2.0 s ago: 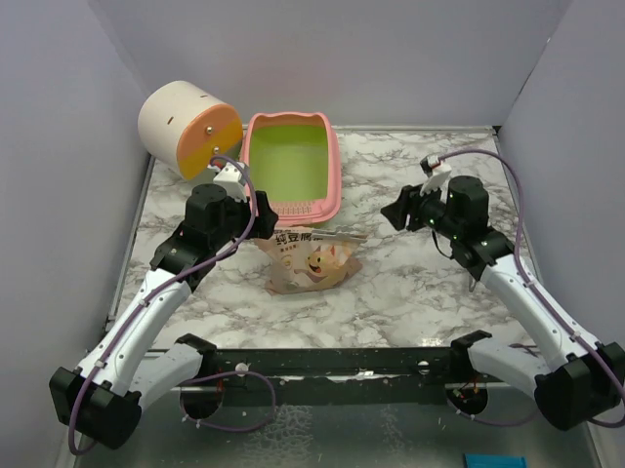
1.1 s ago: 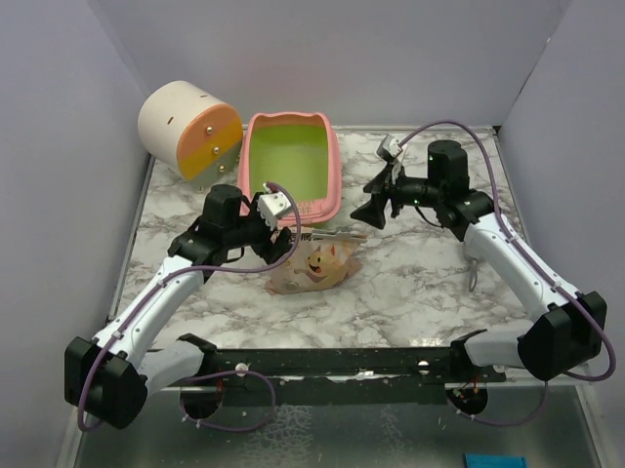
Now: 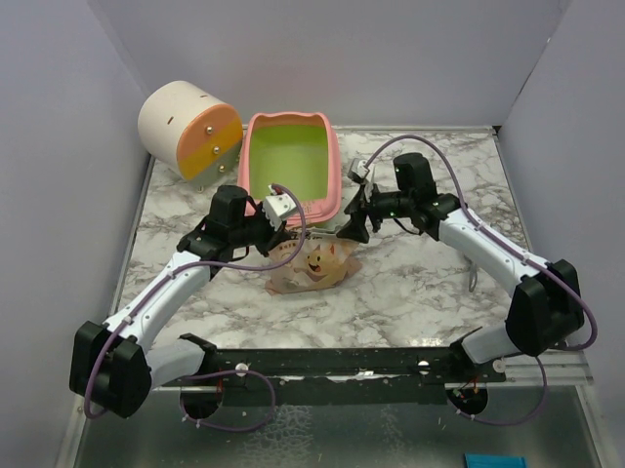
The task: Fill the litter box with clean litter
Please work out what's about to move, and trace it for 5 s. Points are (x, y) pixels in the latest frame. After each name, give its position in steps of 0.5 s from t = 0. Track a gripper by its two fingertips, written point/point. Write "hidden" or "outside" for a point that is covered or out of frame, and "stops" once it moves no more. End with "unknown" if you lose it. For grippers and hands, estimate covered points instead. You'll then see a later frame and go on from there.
tan printed cat litter bag: (311, 259) (311, 259) (311, 251) (311, 252) (307, 244) (307, 244) (307, 243) (307, 242) (308, 244) (307, 243) (306, 238)
grey bag sealing clip: (330, 233) (330, 232) (339, 227) (383, 193) (413, 225) stops
robot's left gripper: (291, 234)/(291, 234) (290, 233)/(291, 234) (292, 220)/(292, 221) (290, 224)/(290, 225) (257, 183)/(276, 192) (241, 201)/(262, 200) (256, 221)/(273, 216) (276, 201)/(279, 201) (281, 209)/(281, 209) (277, 209)/(277, 210) (277, 197)/(277, 198)
robot's right gripper: (337, 234)/(344, 211) (338, 232)/(342, 221) (343, 224)/(344, 222) (387, 188)/(389, 187) (418, 217)/(420, 218) (413, 211)/(439, 220) (413, 197)/(440, 201) (385, 227)/(397, 223) (367, 226)/(377, 222) (357, 226)/(357, 221) (348, 230)/(347, 224)

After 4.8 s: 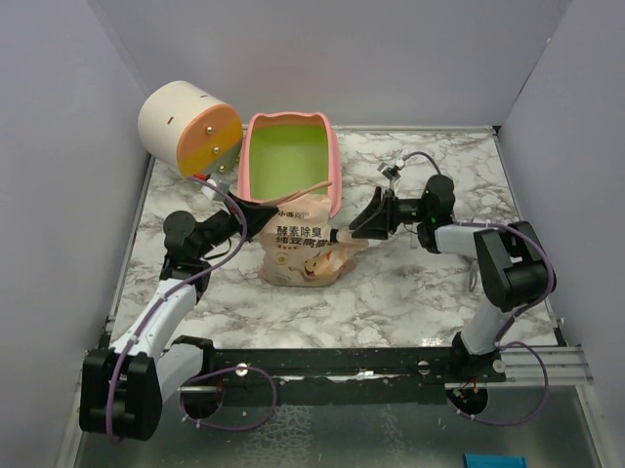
tan printed cat litter bag: (306, 242) (306, 232) (306, 229) (307, 232) (308, 236) (310, 240) (313, 247) (314, 251) (312, 250) stops
robot's left gripper: (276, 204)/(276, 205) (279, 186)/(280, 187) (277, 176)/(281, 179) (263, 174)/(283, 195) (276, 162)/(290, 188) (301, 202)/(303, 211) (288, 220)/(289, 221) (287, 220)/(287, 221) (285, 217)/(285, 218) (287, 218)/(288, 218) (292, 218)/(293, 219)
robot's right gripper: (353, 234)/(350, 227) (339, 232)/(339, 228) (341, 228)/(342, 226) (342, 233)/(343, 231) (343, 244)/(344, 243) (345, 245)/(346, 244) (337, 246)/(347, 233) (330, 227)/(341, 214) (335, 241)/(344, 230) (336, 229)/(338, 228) (341, 211)/(353, 205)

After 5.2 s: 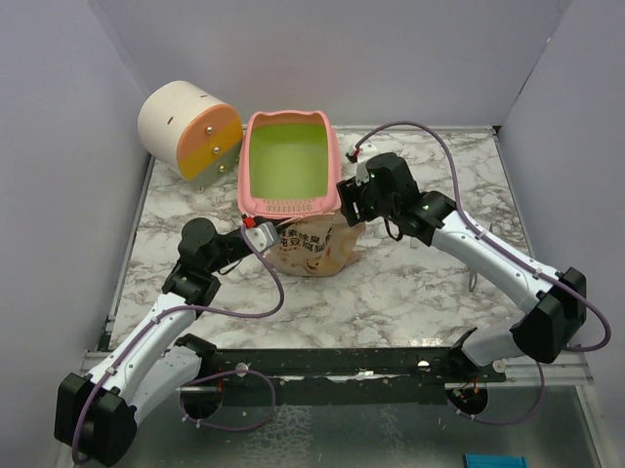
metal scoop: (477, 250) (477, 250) (477, 250) (477, 250) (477, 250) (477, 250) (477, 250) (474, 248) (453, 229) (398, 199) (365, 207)
robot's left gripper: (293, 218)/(293, 219) (295, 217)/(295, 218) (297, 216)/(298, 217) (299, 217)/(299, 218) (272, 171)/(287, 187) (277, 167)/(290, 179) (284, 176)/(295, 186) (289, 175)/(298, 183) (296, 181)/(304, 188) (294, 181)/(304, 191) (282, 180)/(296, 194)
robot's right gripper: (342, 209)/(365, 197) (341, 219)/(363, 206) (349, 240)/(367, 227) (367, 233)/(390, 222) (427, 158)/(454, 167) (456, 223)/(472, 237) (466, 226)/(483, 239) (455, 239)/(461, 243) (447, 228)/(450, 229) (382, 201)/(384, 199) (349, 221)/(351, 219)

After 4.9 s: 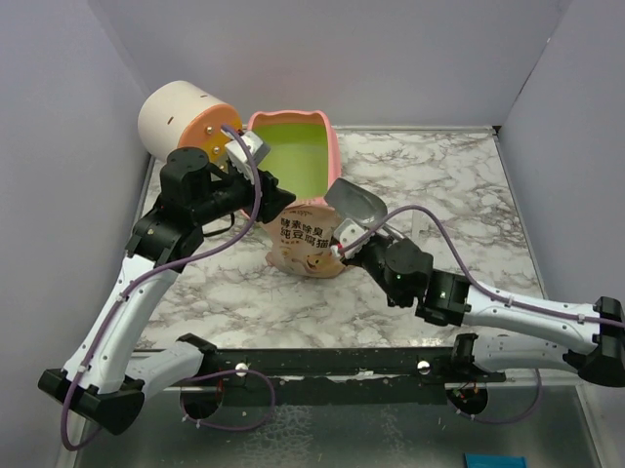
metal scoop: (364, 207) (369, 211) (369, 211) (359, 215) (351, 219) (343, 222) (301, 180) (282, 158) (284, 173) (298, 173) (316, 172)
robot's left gripper: (281, 181)/(296, 195) (294, 174)/(306, 187) (303, 179)/(312, 193) (311, 188)/(318, 199) (316, 189)/(323, 200) (322, 200)/(322, 200) (284, 174)/(285, 174) (253, 152)/(253, 152) (249, 163)/(249, 163) (262, 169)/(263, 169) (283, 163)/(283, 163)
robot's right gripper: (349, 221)/(351, 218) (353, 220)/(355, 217) (352, 221)/(354, 219) (342, 222)/(344, 220) (332, 230)/(333, 228) (327, 236)/(330, 231) (375, 191)/(408, 174) (325, 152)/(363, 134) (348, 120)/(360, 120) (379, 151)/(378, 149) (378, 154)/(377, 151)

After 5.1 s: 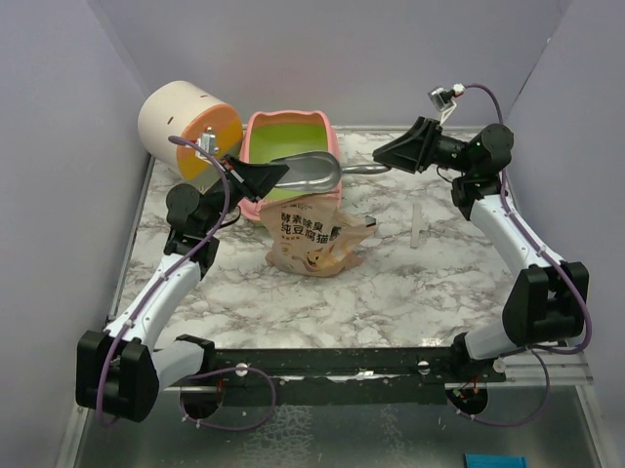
tan printed cat litter bag: (313, 237) (313, 237) (313, 237) (313, 237) (313, 237) (313, 237) (314, 237) (314, 239) (314, 244) (313, 244) (314, 250)
metal scoop: (319, 172) (330, 173) (330, 171) (330, 171) (335, 167) (375, 155) (394, 190) (375, 213) (365, 221) (371, 223) (368, 229)
robot's left gripper: (286, 163)/(286, 163) (295, 165)/(295, 165) (296, 164)/(296, 164) (297, 165)/(297, 165) (298, 165)/(303, 165) (273, 167)/(295, 189) (289, 189)/(299, 203) (295, 208)/(296, 208) (296, 220)/(296, 220) (297, 218)/(297, 218) (300, 228)/(300, 228)
robot's right gripper: (374, 156)/(373, 153) (367, 167)/(365, 163) (357, 173)/(357, 170) (357, 168)/(358, 166) (360, 168)/(362, 167) (399, 154)/(405, 151) (412, 189)/(419, 187) (391, 209)/(398, 205) (380, 215)/(387, 211) (388, 219)/(395, 215) (383, 224)/(390, 220)

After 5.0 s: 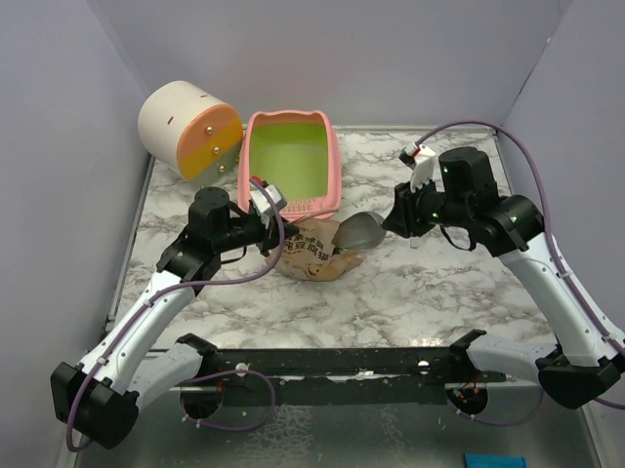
tan printed cat litter bag: (314, 250) (316, 254) (318, 256) (315, 255) (314, 254) (312, 252) (308, 250) (305, 248) (303, 251) (300, 253) (298, 249)
metal scoop: (368, 229) (361, 236) (356, 244) (352, 241) (338, 246) (336, 246) hidden hidden hidden hidden hidden
robot's left gripper: (300, 228)/(300, 228) (301, 242)/(301, 243) (299, 250)/(299, 250) (297, 250)/(297, 251) (300, 245)/(301, 245) (301, 242)/(302, 243) (304, 230)/(306, 234) (307, 226)/(308, 229) (303, 222)/(303, 223) (297, 223)/(298, 224) (295, 215)/(296, 216)
robot's right gripper: (383, 224)/(390, 220) (373, 228)/(379, 224) (365, 237)/(372, 234) (357, 235)/(364, 231) (345, 235)/(352, 231) (333, 239)/(340, 235) (324, 241)/(330, 237) (319, 238)/(324, 235) (318, 244)/(322, 242) (322, 246)/(325, 246) (321, 237)/(323, 238)

